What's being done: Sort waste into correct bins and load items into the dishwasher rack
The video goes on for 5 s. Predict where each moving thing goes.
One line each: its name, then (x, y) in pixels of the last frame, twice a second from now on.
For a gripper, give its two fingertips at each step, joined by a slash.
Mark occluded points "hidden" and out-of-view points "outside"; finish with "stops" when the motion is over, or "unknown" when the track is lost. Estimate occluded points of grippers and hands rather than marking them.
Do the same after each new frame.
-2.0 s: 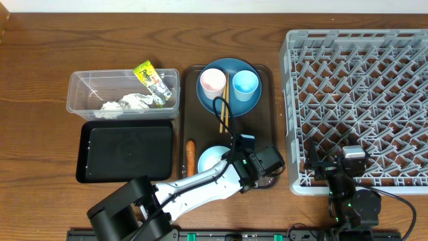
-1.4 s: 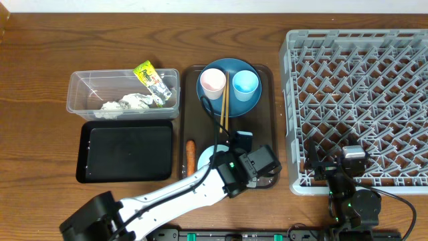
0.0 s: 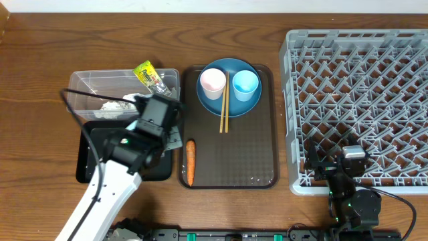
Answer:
light blue bowl: (145, 135) (130, 138) (114, 141) (114, 141) (114, 142) (115, 142) (117, 137) (120, 134) (125, 131) (126, 128) (129, 127)
white rice: hidden hidden (115, 143) (114, 152) (113, 160) (112, 166) (114, 165) (115, 163) stops
robot's left gripper: (164, 132)/(165, 132) (138, 124)/(139, 124) (126, 124)/(127, 123) (120, 131)/(121, 130) (110, 128)/(110, 127) (111, 134)/(111, 134) (109, 130)/(109, 130) (111, 130)/(110, 129) (119, 124)/(119, 124) (117, 122)/(117, 122) (122, 120)/(122, 120)

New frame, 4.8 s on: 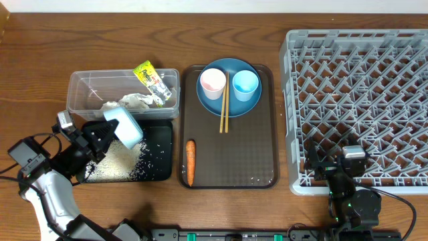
light blue bowl: (124, 127) (135, 126) (135, 126) (136, 127) (138, 127) (141, 128) (145, 117) (146, 115) (142, 117) (136, 118) (139, 126)
robot's left gripper: (117, 122)/(117, 121) (127, 119)/(127, 119) (128, 120)/(128, 120) (130, 120)/(130, 120) (131, 117)/(131, 117) (132, 118)/(133, 118) (139, 105)/(139, 105) (139, 108)/(139, 107) (135, 107)/(135, 107) (123, 110)/(122, 109) (132, 122)/(131, 121)

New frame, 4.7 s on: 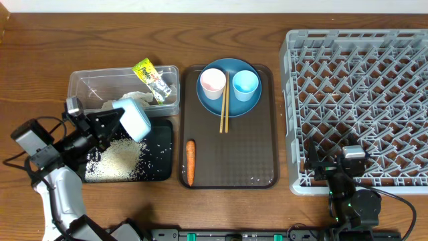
light blue bowl: (133, 119) (142, 131) (133, 127) (140, 131) (139, 125) (136, 115) (152, 106) (179, 104) (172, 128) (205, 144) (236, 159)
robot's left gripper: (123, 111)/(123, 111) (132, 122)/(131, 121) (122, 118)/(122, 118) (133, 125)/(133, 125) (128, 116)/(127, 116) (126, 113)/(126, 113) (144, 96)/(144, 96) (180, 89)/(180, 89) (176, 122)/(177, 122) (217, 159)/(217, 159) (254, 170)/(255, 170)

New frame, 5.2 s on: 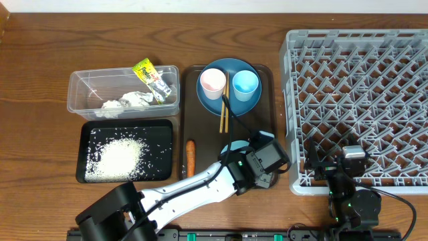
light blue bowl: (239, 159) (251, 161) stops
orange carrot: (191, 162) (191, 162) (191, 162) (191, 162) (191, 162) (191, 162) (178, 158) (165, 153) (155, 150) hidden hidden
robot's left gripper: (260, 167)/(260, 167) (254, 157)/(267, 161) (199, 150)/(213, 152) (185, 156)/(197, 157) (186, 158)/(198, 158) (185, 163)/(196, 162) (188, 164)/(193, 163) (188, 156)/(194, 155) (144, 144)/(149, 141) (131, 145)/(134, 140) (130, 139)/(133, 132)

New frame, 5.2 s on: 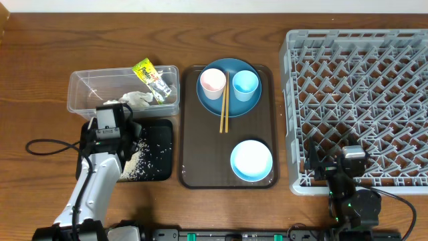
robot's left gripper: (130, 137)/(133, 129) (132, 131)/(137, 119) (149, 130)/(158, 121) (151, 153)/(169, 144) (148, 154)/(171, 143) stops
robot's right gripper: (310, 138)/(347, 136) (310, 138)/(347, 136) (310, 138)/(347, 136) (310, 138)/(347, 136) (310, 138)/(347, 136) (310, 138)/(347, 136) (310, 138)/(347, 136) (310, 138)/(347, 136) (310, 138)/(347, 136) (316, 138)/(352, 138) (309, 110)/(345, 108)

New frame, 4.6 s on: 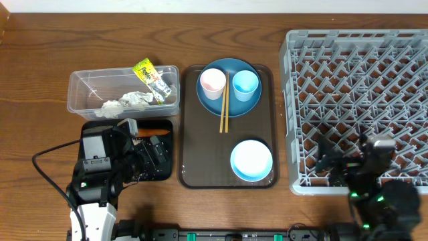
wooden chopstick: (227, 102) (227, 102) (227, 102) (227, 102) (227, 102) (227, 102) (228, 101) (228, 94) (242, 85) (276, 81) (300, 78)
robot's right gripper: (320, 136)/(359, 136) (300, 104)/(332, 102) (248, 112)/(264, 112) (230, 114)/(240, 115) (226, 119)/(234, 120) (224, 122)/(230, 123) (227, 124)/(229, 124) (228, 124)/(229, 124) (234, 119)/(235, 119) (284, 118)/(284, 118) (312, 117)/(312, 117)

